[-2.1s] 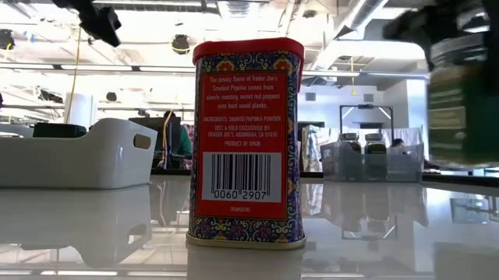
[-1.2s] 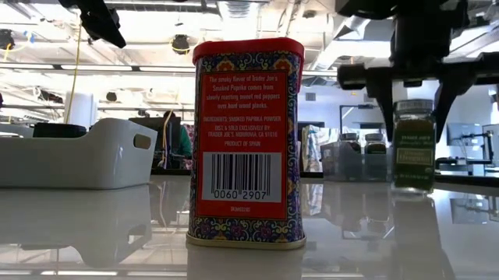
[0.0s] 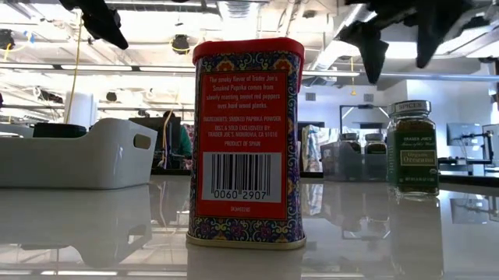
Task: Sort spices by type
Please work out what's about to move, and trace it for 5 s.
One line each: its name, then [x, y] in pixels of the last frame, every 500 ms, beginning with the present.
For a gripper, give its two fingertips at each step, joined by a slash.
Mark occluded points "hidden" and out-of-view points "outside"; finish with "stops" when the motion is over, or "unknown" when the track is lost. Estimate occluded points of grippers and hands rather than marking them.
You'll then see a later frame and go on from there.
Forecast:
green-labeled oregano jar: [412, 148] [412, 148] [412, 148] [410, 148] [408, 149] [396, 131] [385, 113] [385, 118] [388, 143] [391, 149] [394, 151]
robot's left gripper: [124, 42]/[113, 23] [115, 49]/[102, 31] [114, 49]/[101, 32] [115, 49]/[101, 32] [115, 49]/[101, 33] [117, 48]/[104, 31] [116, 48]/[104, 31] [118, 48]/[104, 33] stops
robot's right gripper: [401, 89]/[358, 98] [389, 88]/[375, 102] [404, 129]/[384, 136] [385, 153]/[374, 155] [387, 155]/[376, 156] [389, 142]/[374, 143] [372, 108]/[365, 109] [376, 119]/[372, 119] [377, 147]/[371, 146] [379, 152]/[373, 150] [384, 153]/[377, 150]

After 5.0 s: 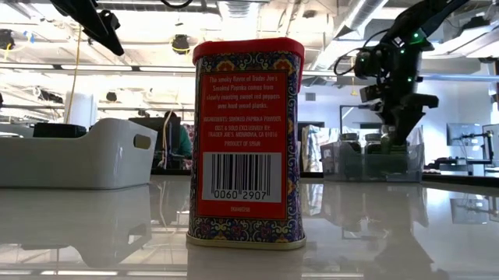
robot's right gripper: [384, 153]/[377, 150] [387, 153]/[379, 150] [384, 152]/[377, 150] [382, 152]/[375, 150] [381, 152]/[374, 150] [381, 152]/[374, 150] [381, 151]/[374, 150] [381, 152]/[373, 150] [384, 152]/[376, 150] [388, 150]/[380, 147] [413, 151]/[405, 150]

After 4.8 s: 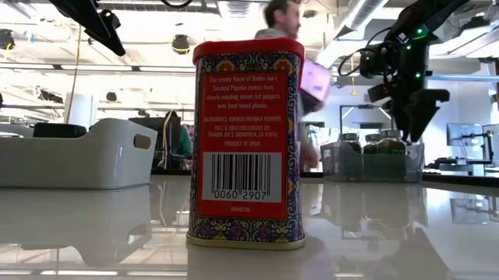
robot's left gripper: [121, 49]/[108, 37] [121, 49]/[108, 36] [129, 43]/[119, 29] [150, 55]/[153, 43] [110, 42]/[116, 20] [3, 5]/outside outside outside outside outside outside
robot's right gripper: [400, 151]/[391, 149] [420, 138]/[419, 138] [376, 90]/[388, 102] [316, 70]/[328, 86] [358, 93]/[376, 111] [365, 104]/[394, 124] [348, 114]/[380, 134] [348, 114]/[380, 134] [354, 113]/[385, 134] stops

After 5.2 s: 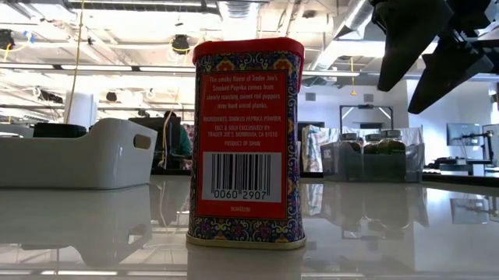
green-labeled glass spice jar: hidden hidden hidden hidden hidden hidden [158, 64] hidden [321, 67] [320, 76] [326, 66]
robot's left gripper: outside outside outside outside outside outside [150, 62]/[156, 45] [266, 68]/[276, 56] [310, 68]/[317, 60] [307, 75]/[311, 67] [314, 62]/[316, 52]
robot's right gripper: [357, 113]/[388, 134] [357, 113]/[388, 134] [357, 113]/[388, 134] [357, 114]/[388, 134] [354, 113]/[385, 134] [368, 68]/[379, 91] [462, 71]/[447, 90] [457, 63]/[444, 87] [441, 76]/[435, 94] [348, 69]/[354, 77] [324, 67]/[324, 75]

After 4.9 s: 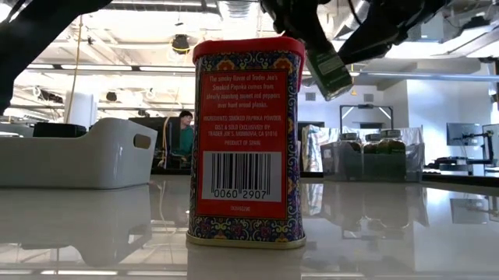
green-labeled glass spice jar: [324, 67] [331, 64] [337, 60] [342, 61] [362, 44] [375, 17] [356, 3] [324, 1] [311, 1] [311, 2] [305, 11]
robot's left gripper: [313, 63]/[316, 53] [320, 57]/[323, 47] [325, 53]/[328, 42] [326, 52]/[332, 40] [302, 35]/[309, 16] [298, 47]/[306, 28] [304, 16]/outside outside outside outside [306, 14]/outside
robot's right gripper: [325, 67]/[326, 75] [319, 67]/[318, 78] [331, 82]/[328, 89] [332, 83]/[329, 90] [359, 75]/[358, 82] [371, 47]/[370, 59] [339, 6]/[338, 22] outside/[310, 13] outside/[298, 10] outside/[301, 21] [338, 53]/[336, 68]

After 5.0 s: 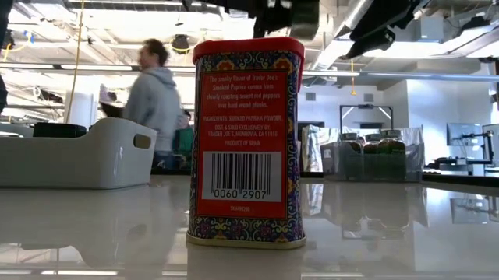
green-labeled glass spice jar: [305, 11] [299, 20] [296, 23] [296, 23] stops
robot's left gripper: [306, 14]/outside [297, 39]/[303, 26] [294, 45]/[300, 32] [293, 47]/[299, 36] [290, 51]/[296, 41] stops
robot's right gripper: [338, 53]/[336, 68] [323, 10]/[320, 24] [298, 16]/[292, 28] [296, 7]/[290, 22] [292, 15]/[285, 31] [297, 11]/[291, 29] [336, 9]/[329, 27] [356, 4]/[349, 23] [361, 29]/[355, 46] [363, 57]/[356, 72] [320, 43]/[318, 60]

